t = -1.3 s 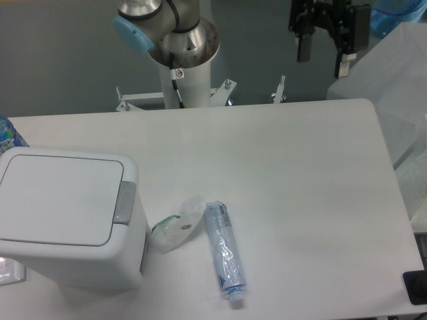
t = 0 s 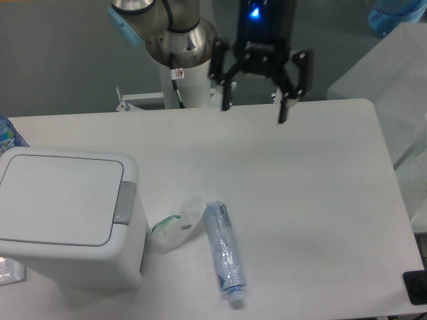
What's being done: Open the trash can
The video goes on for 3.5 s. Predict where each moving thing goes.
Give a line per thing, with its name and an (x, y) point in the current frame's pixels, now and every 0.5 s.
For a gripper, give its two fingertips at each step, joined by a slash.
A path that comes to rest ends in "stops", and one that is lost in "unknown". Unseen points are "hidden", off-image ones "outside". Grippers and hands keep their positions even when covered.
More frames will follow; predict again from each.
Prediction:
white trash can lid: (59, 199) (59, 199) (59, 199) (59, 199) (59, 199) (59, 199) (48, 194) (12, 176)
gripper: (281, 121)/(227, 110) (228, 165)/(175, 151) (188, 206)/(136, 192) (179, 219)/(126, 207) stops

